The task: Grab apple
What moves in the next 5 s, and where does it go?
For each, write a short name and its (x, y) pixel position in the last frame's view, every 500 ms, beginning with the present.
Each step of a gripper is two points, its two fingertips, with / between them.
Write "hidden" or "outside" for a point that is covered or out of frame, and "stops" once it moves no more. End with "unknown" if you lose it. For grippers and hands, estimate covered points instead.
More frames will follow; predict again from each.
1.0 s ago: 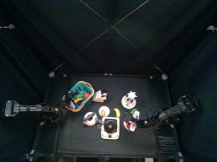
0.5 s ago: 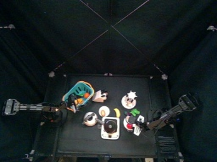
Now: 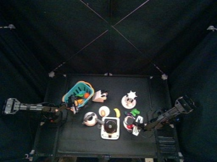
red toy apple: (130, 126) (131, 126) (131, 126) (131, 126) (132, 126) (132, 125) (133, 125) (134, 126) stops
robot's right gripper: (130, 128)/(132, 122) (129, 128)/(131, 121) (129, 128)/(131, 120) (128, 127)/(131, 120) (132, 129)/(136, 122) (131, 129)/(135, 123) (131, 129)/(135, 122) (130, 128)/(134, 122) (131, 129)/(134, 122) (134, 131)/(137, 124) (133, 131)/(136, 124)

